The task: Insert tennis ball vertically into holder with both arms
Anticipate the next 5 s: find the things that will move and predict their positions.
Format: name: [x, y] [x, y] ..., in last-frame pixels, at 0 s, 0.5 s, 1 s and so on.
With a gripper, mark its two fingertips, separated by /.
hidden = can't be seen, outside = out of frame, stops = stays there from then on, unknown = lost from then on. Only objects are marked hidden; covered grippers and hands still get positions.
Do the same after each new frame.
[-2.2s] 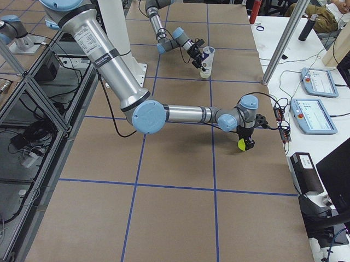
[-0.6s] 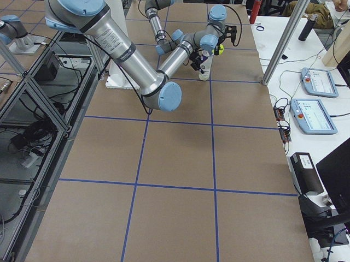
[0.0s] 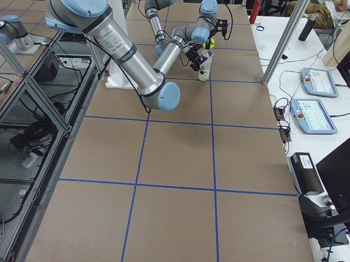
yellow tennis ball: [209, 44] [208, 46] [207, 48] [206, 56] [205, 66] [205, 68] [205, 68] [204, 68] [203, 67] hidden hidden
robot's left gripper: [207, 69]/[202, 74] [207, 69]/[202, 74] [207, 69]/[202, 74] [207, 69]/[202, 74] [207, 69]/[202, 74] [207, 68]/[201, 74] [207, 67]/[201, 74] [207, 67]/[200, 73] [204, 63]/[198, 69] [199, 60]/[192, 66] [192, 51]/[185, 56]
robot's right gripper: [208, 40]/[208, 49] [206, 42]/[206, 51] [206, 44]/[206, 52] [206, 41]/[206, 54] [208, 40]/[208, 53] [213, 48]/[212, 61] [216, 53]/[215, 67] [217, 56]/[217, 69] [217, 57]/[217, 70] [217, 57]/[217, 70] [220, 64]/[220, 78]

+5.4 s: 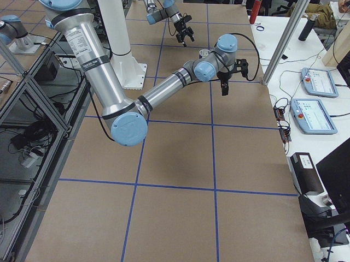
robot's left gripper: [192, 42]/[185, 47] [201, 31]/[196, 36] [205, 19]/[201, 23] [209, 5]/[207, 11] outside/[205, 1] outside/[199, 4] outside/[200, 2] outside stops
robot's right gripper: [222, 81]/[224, 95] [218, 122]/[224, 137] [208, 158]/[215, 175] [203, 163]/[208, 181] [206, 160]/[211, 178] [204, 159]/[208, 177] [205, 158]/[208, 177] [206, 158]/[208, 176] [208, 158]/[210, 177] [204, 160]/[204, 180] [198, 161]/[198, 181]

